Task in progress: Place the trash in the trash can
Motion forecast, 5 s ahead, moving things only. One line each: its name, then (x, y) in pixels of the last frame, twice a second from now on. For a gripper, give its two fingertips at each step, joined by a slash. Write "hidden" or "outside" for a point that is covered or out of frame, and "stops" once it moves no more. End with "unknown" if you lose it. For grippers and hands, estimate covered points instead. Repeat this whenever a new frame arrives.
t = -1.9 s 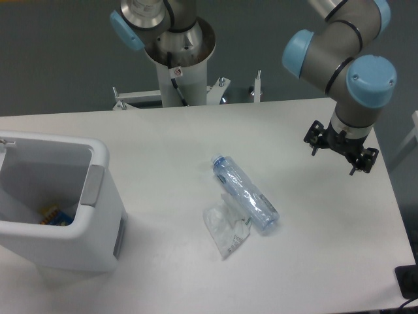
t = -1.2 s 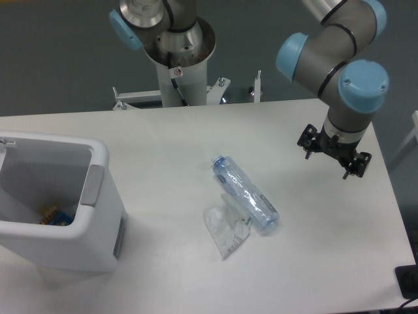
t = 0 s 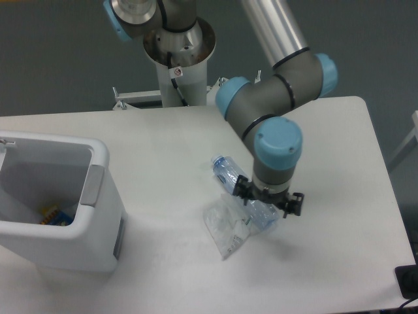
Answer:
crumpled clear plastic wrapper: (227, 226) (227, 228) (226, 229) (218, 235) (207, 248) (188, 248) (98, 214) (31, 192) (63, 211) (60, 214) (60, 214)
gripper: (286, 214)/(249, 202) (250, 205)/(217, 192) (238, 208)/(219, 202) (227, 213)/(227, 213) (223, 234)/(223, 234) (210, 222)/(210, 222) (135, 191)/(135, 191) (57, 170)/(57, 170) (71, 181)/(38, 163) (144, 201)/(106, 187) (249, 216)/(208, 209)

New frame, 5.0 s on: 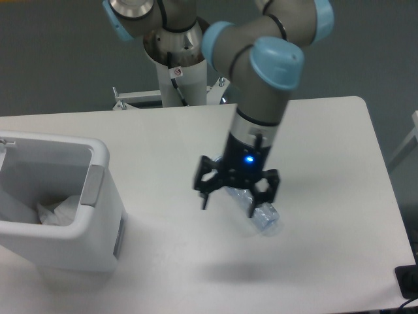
clear plastic bottle: (246, 194) (246, 194) (246, 194) (246, 194) (244, 194) (251, 194) (251, 197) (251, 204) (238, 214) (205, 216) (146, 214)
gripper: (249, 216)/(208, 209) (286, 205)/(248, 203) (287, 196)/(250, 196) (281, 201)/(246, 205) (281, 210)/(248, 218) (273, 215)/(252, 221) (273, 221)/(252, 227) (278, 229)/(256, 235) (268, 239)/(247, 247) (246, 241)/(222, 247) (199, 239)/(163, 234)

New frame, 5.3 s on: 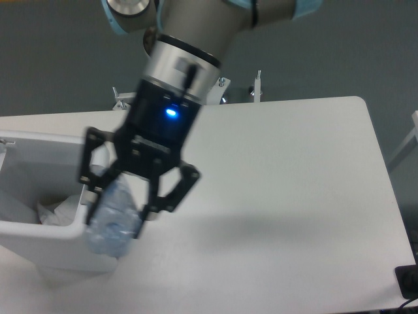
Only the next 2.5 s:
clear plastic bottle: (112, 213) (44, 204) (52, 200) (72, 196) stops
gripper: (128, 235)/(83, 221) (41, 231)/outside (48, 235)/outside (135, 240)/(83, 220) (285, 220)/(241, 220) (326, 198)/(285, 187)

